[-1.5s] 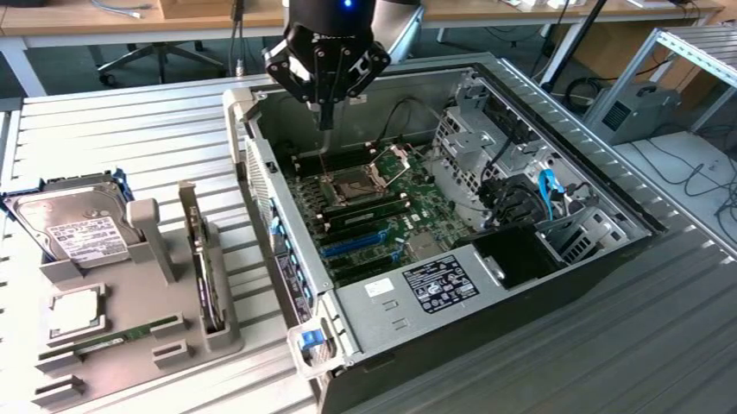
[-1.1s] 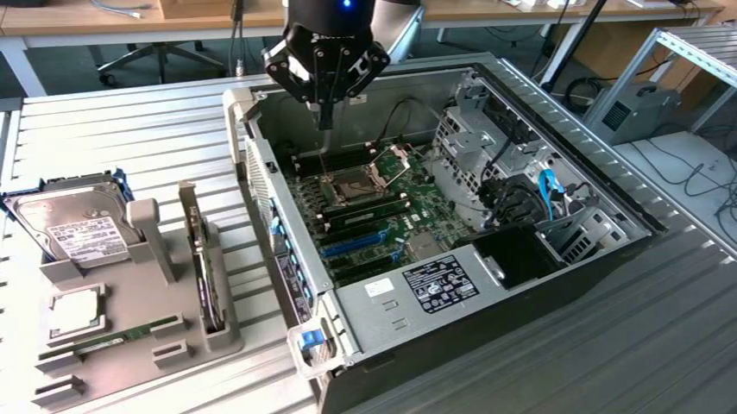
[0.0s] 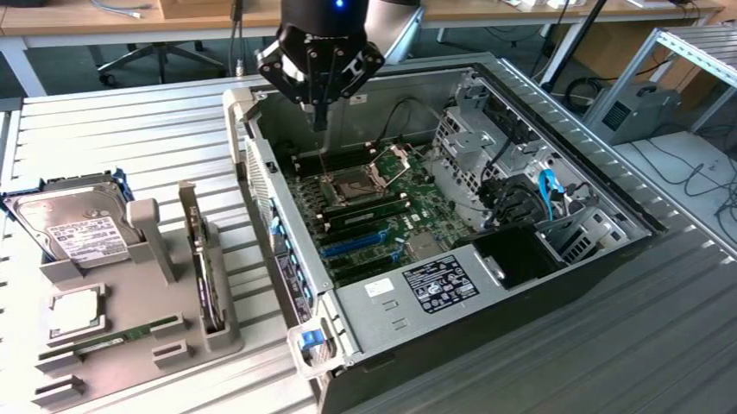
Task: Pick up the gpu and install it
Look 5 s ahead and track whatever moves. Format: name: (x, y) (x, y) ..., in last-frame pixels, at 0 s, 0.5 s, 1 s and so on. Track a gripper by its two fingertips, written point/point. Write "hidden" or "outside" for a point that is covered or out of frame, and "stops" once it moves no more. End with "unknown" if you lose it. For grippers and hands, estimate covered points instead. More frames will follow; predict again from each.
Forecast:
gripper: (319, 125)/(318, 125) (317, 125)/(316, 125) (315, 126)/(314, 126) (313, 126)/(313, 126) (312, 126)/(311, 126) (310, 126)/(310, 126) (308, 127)/(308, 127) stops

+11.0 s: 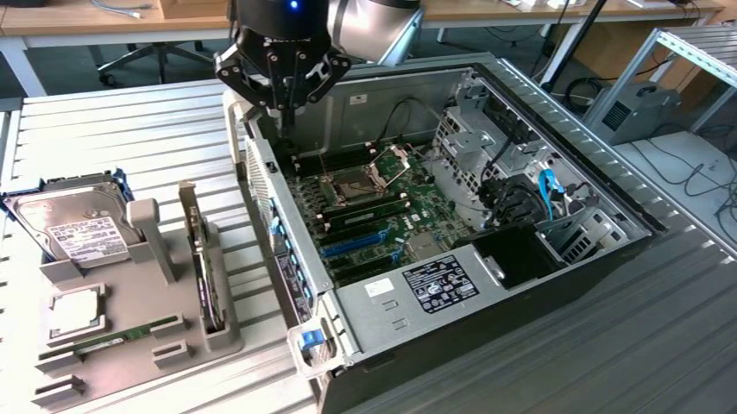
gripper: (288, 130)/(287, 130) (285, 131)/(285, 131) (284, 131)/(284, 131) (283, 131)/(282, 131) (281, 131)/(281, 131) (280, 132)/(280, 132) (278, 132)/(277, 132) (275, 132)/(275, 133) (273, 133)/(272, 133) stops

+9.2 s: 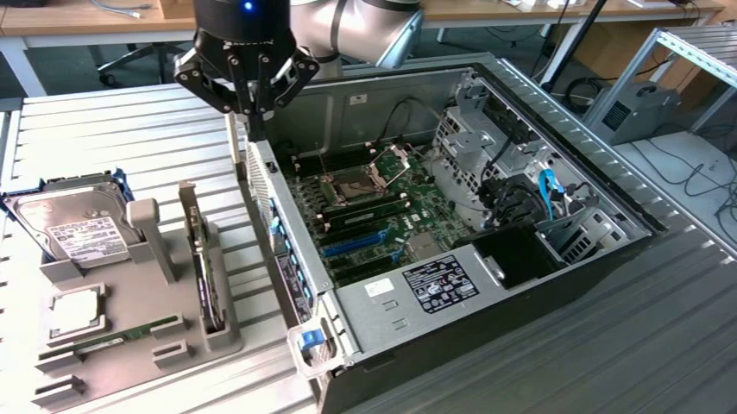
gripper: (258, 135)/(257, 136) (257, 136)/(256, 136) (255, 136)/(255, 136) (254, 136)/(254, 136) (253, 136)/(252, 136) (252, 137)/(251, 137) (250, 137)/(249, 137) (247, 137)/(247, 137) (244, 138)/(243, 138) (240, 139)/(239, 139) (237, 139)/(236, 139)

